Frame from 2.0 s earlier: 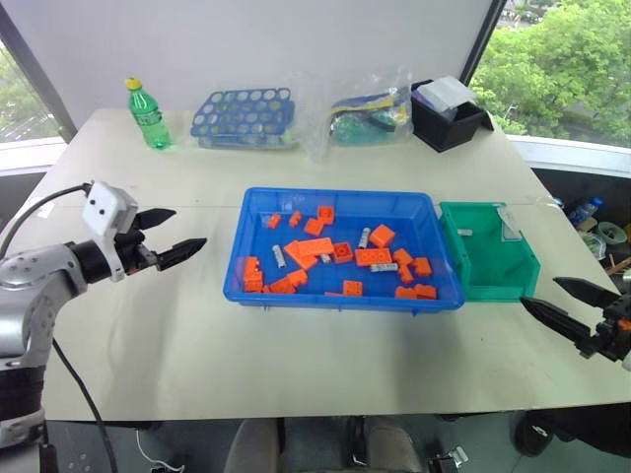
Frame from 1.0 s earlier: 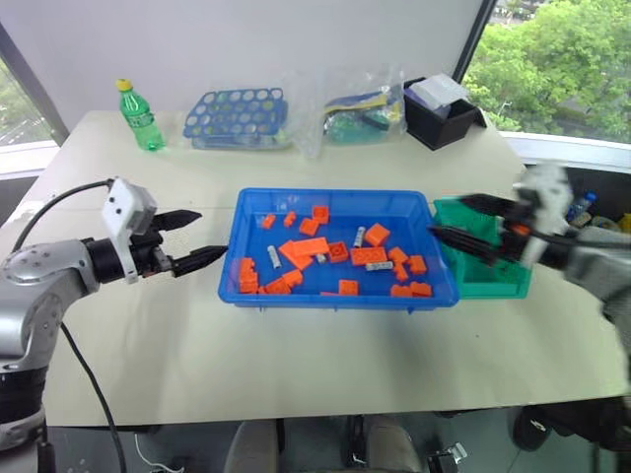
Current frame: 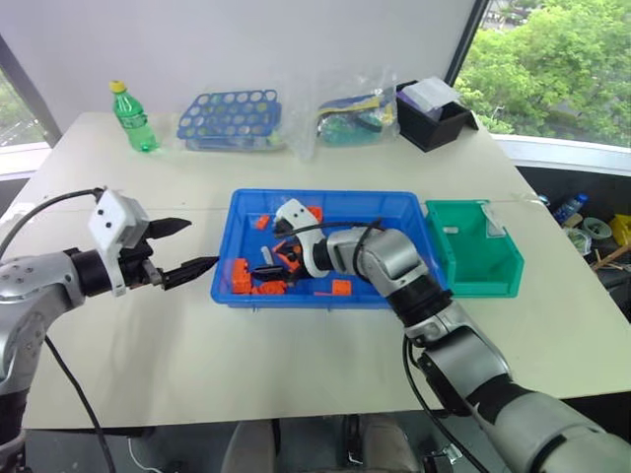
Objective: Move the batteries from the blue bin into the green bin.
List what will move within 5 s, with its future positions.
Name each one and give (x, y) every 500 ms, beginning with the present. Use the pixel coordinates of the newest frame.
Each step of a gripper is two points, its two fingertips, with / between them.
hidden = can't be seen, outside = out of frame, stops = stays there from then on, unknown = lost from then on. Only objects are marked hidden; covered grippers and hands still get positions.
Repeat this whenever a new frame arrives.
silver battery: (267, 257) (265, 257) (263, 259) (254, 261) (351, 222) (462, 231) (468, 269) hidden (471, 269) stops
long orange brick: hidden hidden hidden (304, 241) (307, 240) (308, 240) (309, 240) (309, 240) (301, 232) (293, 219) (292, 220)
left gripper: (192, 223)/(219, 258) (193, 222)/(220, 257) (194, 222)/(222, 258) (198, 223)/(225, 260) (226, 230)/(249, 265) (245, 225)/(267, 261) (247, 221)/(270, 259) (246, 222)/(269, 261) (242, 222)/(267, 260) (245, 217)/(271, 256) (249, 217)/(274, 256)
right gripper: (273, 233)/(250, 273) (270, 235)/(251, 275) (255, 245)/(245, 280) (257, 256)/(258, 272) (358, 224)/(353, 232) (461, 203)/(442, 211) (411, 194)/(382, 213) (314, 215)/(299, 243) (313, 229)/(300, 249) (308, 229)/(298, 240) (306, 228)/(299, 238)

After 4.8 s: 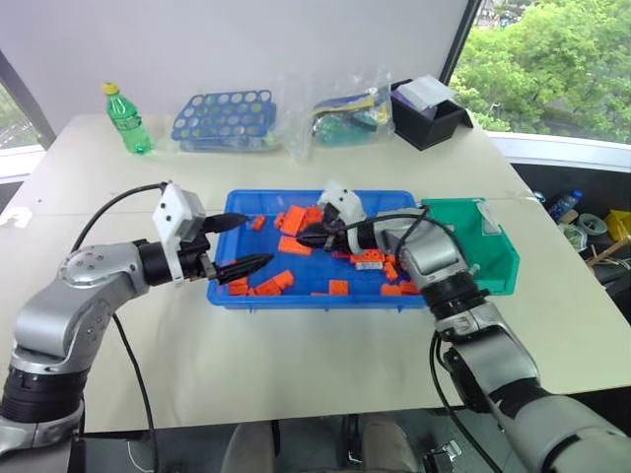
silver battery: (471, 269) hidden hidden (478, 276) (482, 277) hidden hidden hidden hidden (485, 279) hidden
silver battery: hidden hidden (313, 231) (399, 212) (462, 239) hidden hidden hidden hidden hidden hidden
silver battery: hidden hidden hidden (354, 242) (353, 242) (355, 242) (351, 243) (344, 245) (338, 242) (338, 249) (337, 251)
silver battery: (368, 265) (368, 265) (368, 266) (372, 267) (375, 266) (376, 267) (378, 273) (378, 283) (379, 292) stops
long orange brick: (367, 255) (368, 256) (369, 256) (375, 256) (378, 256) (379, 256) hidden hidden hidden hidden (381, 270)
square orange brick: (340, 250) (340, 250) (340, 249) (348, 251) (352, 252) (354, 252) (353, 255) (350, 259) (347, 259) (346, 266) (347, 271)
left gripper: (248, 218)/(274, 256) (249, 217)/(274, 255) (249, 215)/(275, 255) (258, 217)/(282, 253) (269, 213)/(291, 248) (271, 212)/(293, 248) (265, 211)/(289, 248) (259, 207)/(285, 244) (254, 204)/(281, 240) (261, 205)/(285, 241) (261, 204)/(286, 240)
right gripper: (304, 229)/(296, 238) (309, 228)/(304, 238) (315, 228)/(312, 237) (405, 214)/(400, 222) (486, 229)/(464, 235) (429, 234)/(397, 246) (373, 231)/(344, 249) (361, 239)/(338, 259) (351, 244)/(331, 263) (351, 250)/(330, 272) (338, 230)/(318, 258)

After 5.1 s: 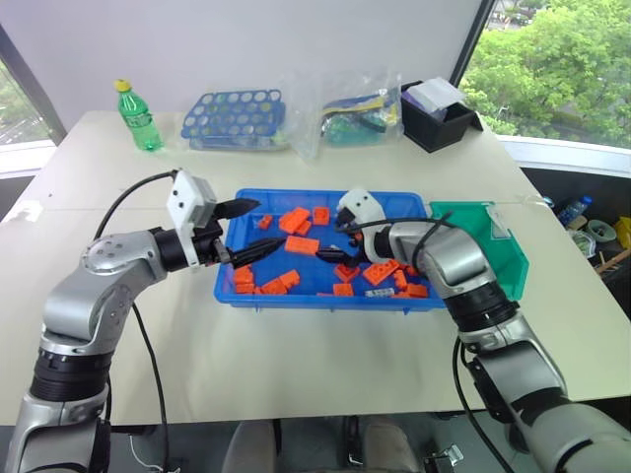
silver battery: (336, 250) (390, 238) (443, 226) (477, 228) hidden hidden hidden hidden hidden hidden hidden
silver battery: (379, 292) (377, 291) (376, 291) (376, 291) (376, 291) (375, 288) (375, 285) (378, 282) (386, 271) (418, 229) (460, 203)
long orange brick: (381, 270) (379, 269) (378, 268) (378, 268) (378, 268) (375, 266) (373, 263) (376, 261) (379, 259) stops
square orange brick: (342, 290) (341, 290) (340, 290) (339, 290) (339, 290) (331, 289) (323, 288) (325, 288) stops
left gripper: (260, 203)/(286, 239) (269, 211)/(292, 250) (278, 220)/(298, 260) (289, 224)/(306, 268) (296, 228)/(309, 275) (293, 228)/(307, 277) (290, 227)/(305, 276) (296, 225)/(309, 275) stops
right gripper: (335, 225)/(315, 253) (390, 224)/(375, 243) (445, 222)/(435, 233) (466, 232)/(458, 238) (396, 242)/(392, 263) (377, 259)/(375, 278) (372, 271)/(369, 287) (385, 267)/(377, 289) (398, 258)/(387, 283) (426, 222)/(416, 237) (465, 204)/(456, 210)

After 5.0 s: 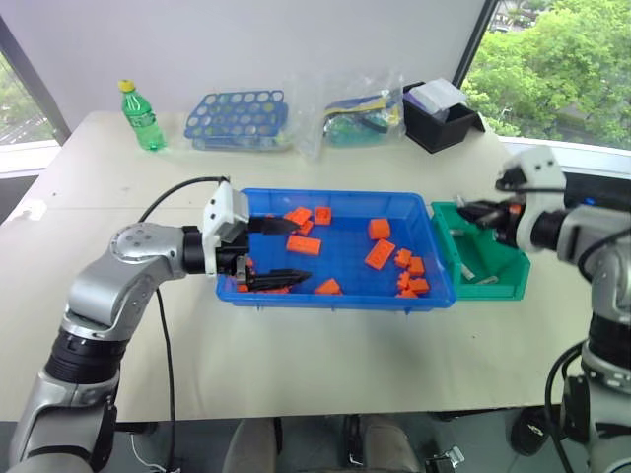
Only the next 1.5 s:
left gripper: (300, 226)/(312, 274) (295, 219)/(308, 267) (261, 205)/(278, 250) (240, 198)/(259, 241)
right gripper: (465, 204)/(456, 210) (467, 218)/(449, 235) (463, 236)/(446, 258) (466, 245)/(454, 268)

